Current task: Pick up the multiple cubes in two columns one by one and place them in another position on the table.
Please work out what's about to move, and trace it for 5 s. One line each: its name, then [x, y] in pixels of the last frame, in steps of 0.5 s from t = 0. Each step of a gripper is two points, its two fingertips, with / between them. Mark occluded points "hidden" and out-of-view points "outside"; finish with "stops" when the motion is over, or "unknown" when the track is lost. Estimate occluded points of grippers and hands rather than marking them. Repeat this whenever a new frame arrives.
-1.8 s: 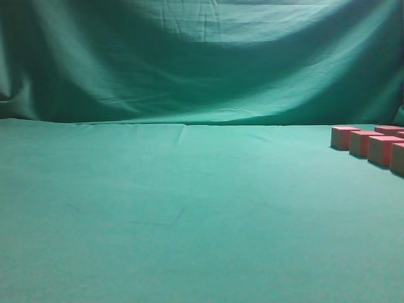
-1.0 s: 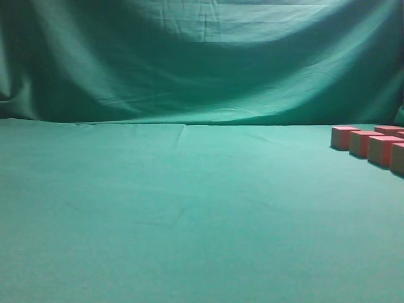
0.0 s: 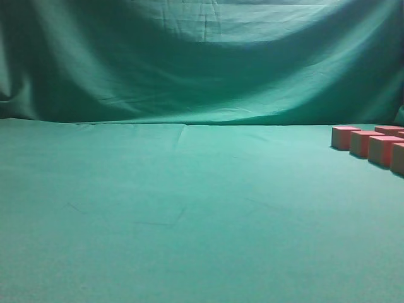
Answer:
pink cube: hidden hidden hidden hidden hidden hidden hidden hidden [335, 90] [253, 116] [245, 131]
black robot gripper: outside outside outside outside outside outside outside outside [319, 98]/[351, 93] [241, 123]/[264, 118] [234, 138]/[255, 132]

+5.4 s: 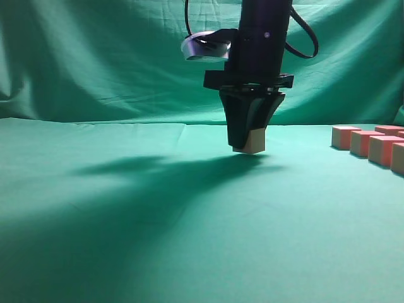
pink cube: hidden hidden hidden hidden hidden hidden hidden hidden hidden [353, 53] [229, 56]
black robot gripper: [237, 148]/[258, 142] [235, 153]/[257, 147] [217, 115]/[253, 110] outside outside outside outside outside outside [343, 56]/[362, 53] [221, 59]/[237, 56]

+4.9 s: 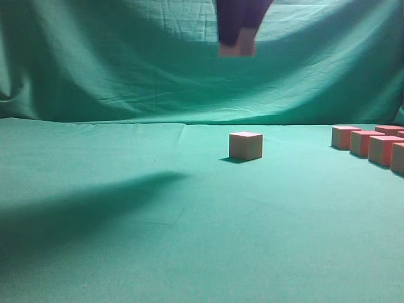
pink cube: [237, 42] [204, 99] [201, 125] [202, 133] [205, 137] [207, 142] stops
black robot gripper: [228, 45]/[246, 42] [199, 103]/[208, 100] [198, 129]/[206, 125] [199, 137]/[207, 133] [201, 142]/[209, 137] [202, 147]/[211, 142] [201, 92]/[221, 86] [199, 26]/[233, 19] outside outside [381, 120]/[403, 117]

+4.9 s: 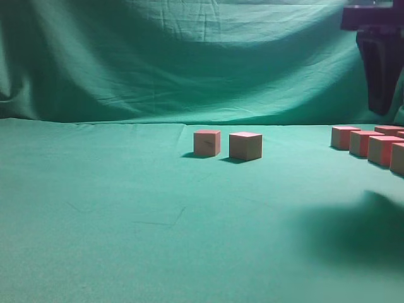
pink cube: [403, 159] [403, 159] [398, 134] [329, 70] [193, 61] [171, 105] [172, 134] [172, 142] [170, 143] stops
black robot gripper: [380, 114]/[403, 112] [388, 149]/[403, 145] [385, 144]/[403, 139] [311, 79]/[344, 74] [176, 68]/[207, 64] [156, 111]/[185, 109] [157, 141]/[186, 139] [158, 149]/[186, 146] [153, 148]/[185, 145] [143, 145]/[183, 142] [140, 106]/[180, 103]

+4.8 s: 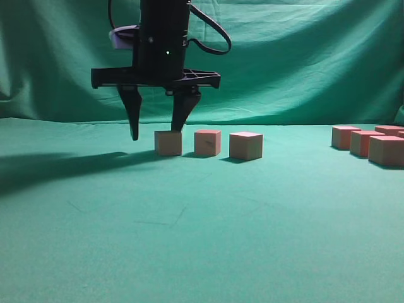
pink cube: hidden hidden hidden hidden hidden hidden hidden [376, 62] [253, 73] [157, 115] [143, 132]
black robot gripper: [135, 140]/[175, 137] [148, 55]/[187, 52] outside outside outside outside outside [357, 71]/[399, 66] [234, 81]/[272, 81] [139, 122]/[174, 125] [125, 140]/[159, 142]

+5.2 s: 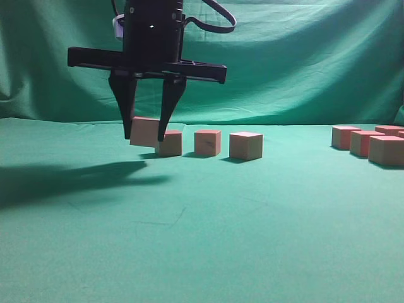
pink cube: [145, 131] [142, 136] [142, 145] [141, 150] stops
pink cube: [386, 151] [386, 151] [386, 151] [386, 151] [386, 151] [386, 151] [386, 151] [386, 151] [386, 151] [386, 148] [383, 126]
black robot gripper: [128, 139]/[160, 141] [124, 143]/[158, 145] [124, 151]/[158, 153] [104, 129]/[165, 133] [91, 56]/[158, 63] outside outside [382, 95]/[403, 93] [368, 139]/[403, 137] [355, 153]/[403, 152] [365, 138]/[402, 133]

